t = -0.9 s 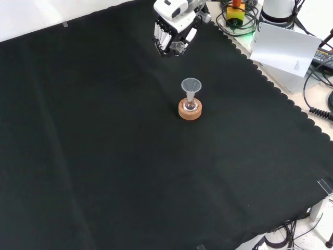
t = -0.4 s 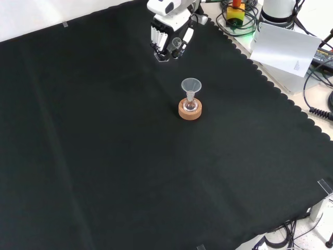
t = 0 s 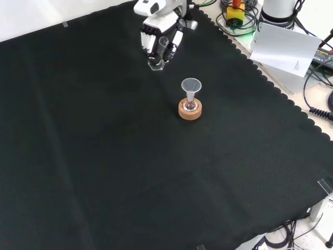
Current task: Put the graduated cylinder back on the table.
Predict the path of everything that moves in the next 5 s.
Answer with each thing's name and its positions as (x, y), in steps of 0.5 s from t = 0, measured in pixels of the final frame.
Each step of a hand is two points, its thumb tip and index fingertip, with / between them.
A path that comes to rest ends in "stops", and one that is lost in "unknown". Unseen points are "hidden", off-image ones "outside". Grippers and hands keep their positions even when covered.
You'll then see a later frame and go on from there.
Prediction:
clear graduated cylinder: (160, 53) (145, 63) (136, 71) (127, 78) (123, 81) (121, 83) (122, 84) (124, 84) stops
white five-fingered robot hand: (166, 58)/(155, 54) (151, 68)/(138, 63) (143, 77)/(131, 71) (133, 84)/(121, 79) (129, 87)/(118, 82) (128, 90)/(116, 85) (129, 91)/(117, 86) (130, 90)/(118, 86) (131, 88)/(115, 87) (133, 86)/(109, 85) (133, 75)/(101, 72)

